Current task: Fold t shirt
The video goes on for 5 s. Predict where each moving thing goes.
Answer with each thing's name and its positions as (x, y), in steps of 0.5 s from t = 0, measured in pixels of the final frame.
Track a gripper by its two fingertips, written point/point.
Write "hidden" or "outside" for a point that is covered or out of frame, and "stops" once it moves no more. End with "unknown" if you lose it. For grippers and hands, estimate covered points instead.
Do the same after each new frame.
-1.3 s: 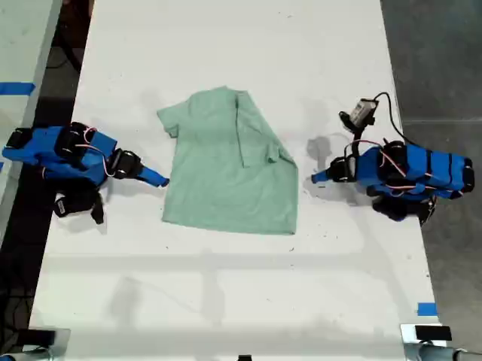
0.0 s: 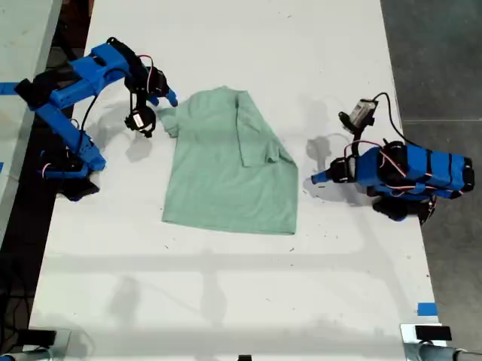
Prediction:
robot's left gripper: (167, 95)/(177, 95) (167, 108)/(174, 108) (194, 90)/(194, 90) (235, 114)/(242, 113) (163, 62)/(163, 62) (172, 156)/(172, 155) stops

